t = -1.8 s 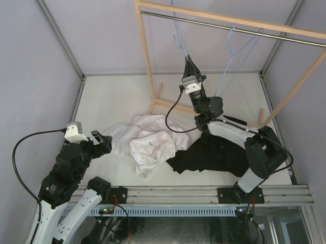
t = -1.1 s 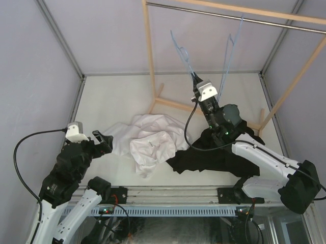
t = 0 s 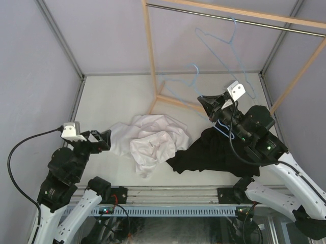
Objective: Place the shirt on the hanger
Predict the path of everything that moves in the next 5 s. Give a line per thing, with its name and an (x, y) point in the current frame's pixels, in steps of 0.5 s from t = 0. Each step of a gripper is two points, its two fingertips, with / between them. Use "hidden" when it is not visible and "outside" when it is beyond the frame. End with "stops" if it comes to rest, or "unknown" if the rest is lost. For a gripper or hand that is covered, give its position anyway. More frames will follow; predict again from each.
light blue wire hanger: (196, 102) (195, 129) (176, 152) (176, 153) (175, 151) (177, 158) (179, 156) (180, 153) (190, 142) (194, 136) (190, 138)
robot's left gripper: (90, 131)/(110, 130) (111, 117)/(130, 126) (141, 126)/(153, 144) (153, 138)/(156, 145) (154, 142)/(154, 142) (154, 146)/(154, 146) (151, 147)/(151, 147) (150, 140)/(152, 148) (134, 126)/(147, 137) (125, 145)/(142, 146) (121, 155)/(136, 150)
robot's right gripper: (199, 97)/(199, 96) (198, 125)/(199, 125) (182, 148)/(182, 148) (180, 150)/(181, 150) (179, 151)/(182, 145) (177, 155)/(179, 151) (178, 158)/(178, 156) (181, 155)/(182, 155) (196, 140)/(196, 140) (198, 139)/(199, 139) (194, 142)/(195, 141)

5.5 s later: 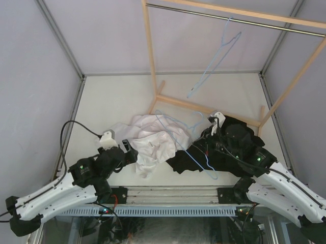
light blue wire hanger: (188, 140) (187, 141) (187, 142) (187, 142) (189, 141) (185, 146) (181, 151) (179, 149) (178, 142) (175, 139) (175, 139)
robot's left gripper: (121, 156)/(136, 152) (118, 152)/(133, 149) (126, 147)/(133, 146) (132, 149)/(136, 149) (131, 148)/(131, 148) (128, 136)/(128, 136) (127, 134)/(127, 134) (126, 130)/(126, 130) (126, 108)/(126, 108) (138, 108)/(138, 108) (151, 115)/(151, 115)
robot's right gripper: (193, 143)/(193, 142) (192, 143)/(193, 143) (192, 144)/(192, 143) (191, 145)/(192, 145) (194, 144)/(194, 143) (195, 150)/(195, 149) (189, 157)/(189, 156) (188, 153)/(189, 153) (188, 140)/(188, 139) (177, 141)/(177, 141) (173, 140)/(174, 139)

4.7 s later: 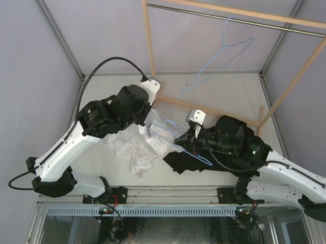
light blue wire hanger: (177, 141) (174, 138) (172, 138) (171, 138) (170, 138) (168, 140) (167, 142) (167, 148) (164, 151) (162, 152) (149, 146)
white shirt: (146, 136) (147, 136) (148, 135) (148, 135) (147, 135) (147, 136) (147, 137) (146, 140) (146, 142) (145, 142) (143, 143)
robot's left gripper: (144, 111)/(144, 111) (153, 116)/(153, 116) (164, 125)/(164, 125) (165, 123)/(172, 129) (147, 119)/(159, 130) (121, 115)/(135, 129) (133, 119)/(142, 134) (140, 127)/(144, 137) (149, 135)/(150, 140) (150, 140)/(150, 140) (135, 138)/(135, 138)
robot's right gripper: (174, 142)/(175, 141) (172, 137)/(173, 136) (171, 134)/(171, 134) (173, 134)/(174, 133) (173, 133)/(173, 133) (170, 136)/(170, 136) (169, 142)/(169, 141) (170, 149)/(170, 149) (167, 153)/(167, 152) (167, 154)/(167, 153) (184, 145)/(186, 140)

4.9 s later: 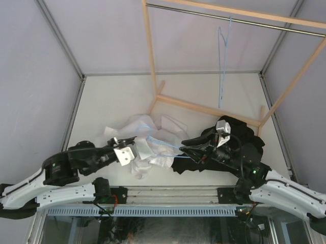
light blue wire hanger: (150, 146) (147, 141) (145, 137) (142, 136) (142, 137) (142, 138) (142, 138) (138, 139) (143, 140) (146, 140) (148, 139)
white shirt: (143, 143) (143, 144) (143, 144) (142, 144) (142, 145) (141, 145) (141, 145) (141, 145) (144, 146) (147, 147) (150, 147)
robot's left gripper: (138, 138)/(138, 138) (133, 138)/(133, 138) (126, 134)/(126, 134) (125, 132)/(125, 132) (126, 134)/(126, 134) (126, 135)/(126, 135) (126, 136)/(126, 136) (122, 137)/(122, 137) (127, 140)/(127, 140) (130, 140)/(130, 140) (130, 140)/(130, 140)
robot's right gripper: (180, 147)/(182, 142) (202, 140)/(206, 138) (187, 150)/(191, 149) (169, 153)/(173, 151) (163, 155)/(167, 154) (160, 154)/(166, 153) (161, 155)/(163, 154) (168, 149)/(168, 149) (186, 138)/(187, 138) (193, 130)/(193, 130) (202, 125)/(202, 125)

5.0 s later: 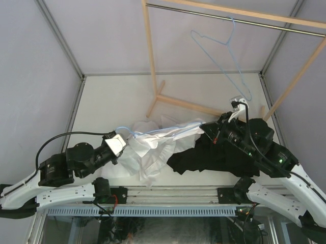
light blue wire hanger: (148, 139) (147, 135) (149, 132) (151, 125) (149, 105) (143, 99) (146, 129) (145, 137) (150, 142) (158, 149) (160, 151)
white shirt: (150, 147) (151, 145) (151, 145) (152, 141) (156, 126) (158, 119) (154, 142) (153, 147) stops
robot's left gripper: (131, 140)/(131, 140) (129, 137)/(129, 137) (131, 134)/(131, 134) (130, 133)/(130, 133) (123, 101)/(123, 101) (113, 95)/(113, 95) (124, 134)/(124, 134) (121, 139)/(121, 139) (131, 144)/(131, 144) (138, 148)/(138, 148) (139, 149)/(139, 149)
robot's right gripper: (202, 124)/(203, 124) (203, 115)/(203, 115) (202, 113)/(202, 112) (198, 118)/(199, 117) (213, 78)/(214, 78) (203, 78)/(203, 78) (192, 130)/(192, 130) (196, 138)/(207, 131) (206, 143)/(214, 126) (168, 154)/(172, 138) (165, 148)/(167, 141)

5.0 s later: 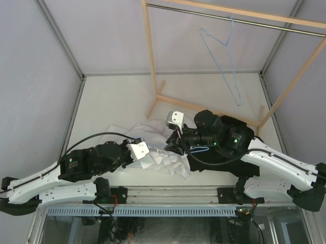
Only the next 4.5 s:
light blue wire hanger: (160, 151) (155, 154) (150, 149) (143, 136) (139, 129) (139, 128) (139, 129) (140, 131) (142, 130) (142, 129)
white shirt: (154, 148) (153, 149) (152, 149) (153, 148) (152, 147) (152, 146) (152, 147) (154, 147) (156, 145) (157, 142)
robot's left gripper: (139, 149)/(139, 149) (141, 150)/(142, 153) (144, 152)/(144, 152) (130, 141)/(130, 141) (127, 135)/(127, 135) (127, 135)/(127, 135) (127, 135)/(127, 135) (127, 137)/(127, 137) (129, 138)/(129, 138) (130, 138)/(130, 138)
robot's right gripper: (165, 148)/(166, 142) (161, 151)/(161, 150) (164, 149)/(166, 142) (204, 136)/(215, 128) (180, 146)/(190, 142) (165, 149)/(173, 146) (170, 147)/(171, 147) (182, 136)/(183, 136) (189, 120)/(189, 120) (191, 110)/(192, 110)

